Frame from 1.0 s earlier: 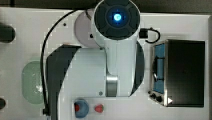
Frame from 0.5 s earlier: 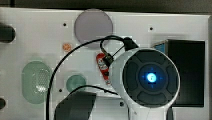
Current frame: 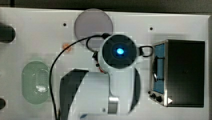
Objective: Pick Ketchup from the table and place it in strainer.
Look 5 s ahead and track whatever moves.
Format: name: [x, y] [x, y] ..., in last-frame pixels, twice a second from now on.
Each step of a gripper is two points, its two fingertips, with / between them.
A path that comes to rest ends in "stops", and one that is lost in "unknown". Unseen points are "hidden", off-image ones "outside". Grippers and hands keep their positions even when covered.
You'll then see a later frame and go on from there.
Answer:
red ketchup bottle: [104, 68] hidden hidden hidden hidden [107, 66] [97, 64] [82, 61] [53, 76] [40, 79] [39, 80]
gripper: [120, 69]/[101, 60] [114, 70]/[98, 70] [111, 65]/[96, 68] [110, 69]/[97, 72] [110, 69]/[100, 71] [110, 68]/[101, 70] [111, 69]/[100, 71] [89, 65]/[76, 68] [58, 80]/[45, 82] [42, 85]/[30, 85] [41, 85]/[29, 84]

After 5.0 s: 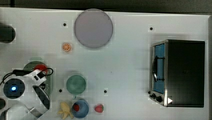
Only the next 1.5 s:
gripper: [40, 85]/[28, 84] [43, 84]/[27, 83] [50, 80]/[33, 76] [66, 71]/[47, 60]

